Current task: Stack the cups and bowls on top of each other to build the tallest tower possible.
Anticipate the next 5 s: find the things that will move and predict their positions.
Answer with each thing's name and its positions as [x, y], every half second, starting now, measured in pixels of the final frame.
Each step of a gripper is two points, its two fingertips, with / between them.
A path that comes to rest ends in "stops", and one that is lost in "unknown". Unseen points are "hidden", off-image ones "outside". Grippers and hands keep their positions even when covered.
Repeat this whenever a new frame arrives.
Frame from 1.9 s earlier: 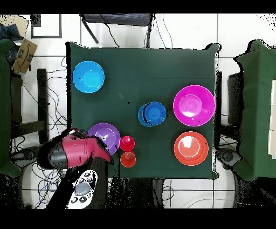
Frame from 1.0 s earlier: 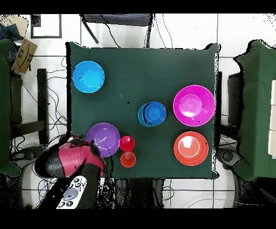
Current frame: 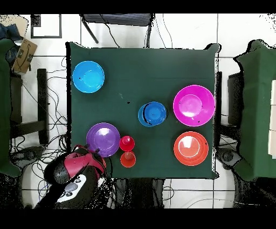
large orange cup: [95, 165] [95, 165] [95, 165] [95, 165] [95, 165] [94, 166] [93, 167] [93, 167] [96, 169] [91, 170] [85, 176]
gripper: [90, 144]/[97, 148] [92, 146]/[99, 150] [91, 149]/[98, 153] [88, 153]/[95, 157] [83, 159]/[90, 162] [80, 164]/[87, 166] [79, 167]/[87, 169] [86, 169]/[88, 169] [88, 165]/[88, 165] [80, 160]/[80, 160] [76, 170]/[76, 170]

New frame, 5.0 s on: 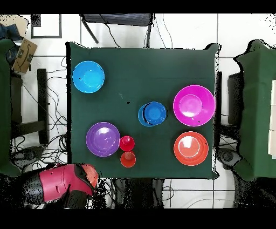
large orange cup: [85, 176] hidden hidden hidden hidden hidden [138, 120] [138, 120] [137, 119] [139, 120] [144, 120]
gripper: [76, 170]/[76, 170] [87, 153]/[87, 153] [110, 129]/[110, 129] [125, 120]/[125, 120] [127, 116]/[127, 116] [126, 114]/[126, 114] [129, 112]/[129, 112] [129, 111]/[129, 111] [128, 111]/[128, 111] [130, 112]/[130, 112] [136, 112]/[136, 112]

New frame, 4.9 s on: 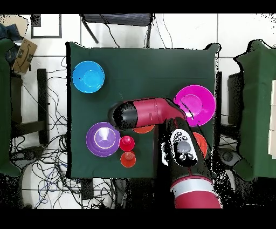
large orange cup: [143, 120] [150, 121] [151, 121] [151, 124] [152, 126] [154, 125] [156, 122] [157, 121] [156, 122] [155, 123] [154, 125]
gripper: [134, 112]/[134, 112] [140, 113]/[140, 113] [141, 115]/[141, 115] [141, 117]/[141, 117] [145, 117]/[145, 117] [145, 117]/[145, 117] [146, 115]/[146, 115] [147, 113]/[147, 113] [146, 114]/[146, 114] [146, 116]/[146, 116] [145, 117]/[145, 117]

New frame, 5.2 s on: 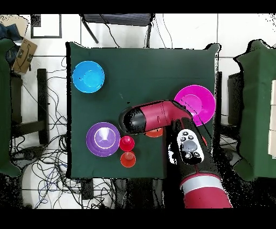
large orange cup: [154, 125] [154, 125] [154, 124] [153, 122] [153, 121] [154, 119] [155, 115] stops
gripper: [145, 117]/[145, 117] [145, 117]/[145, 117] [146, 115]/[146, 115] [145, 112]/[145, 112] [145, 112]/[145, 112] [145, 111]/[145, 111] [141, 108]/[149, 112] [141, 108]/[149, 111] [141, 108]/[149, 111] [144, 111]/[145, 111] [145, 110]/[145, 110]

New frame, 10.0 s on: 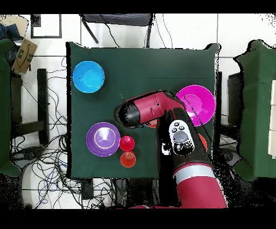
gripper: [144, 109]/[144, 109] [144, 109]/[144, 109] [144, 109]/[144, 109] [144, 109]/[144, 109] [144, 109]/[144, 109] [144, 109]/[144, 109] [143, 107]/[143, 107] [144, 107]/[144, 107] [141, 105]/[149, 107] [144, 104]/[152, 106] [142, 103]/[150, 105]

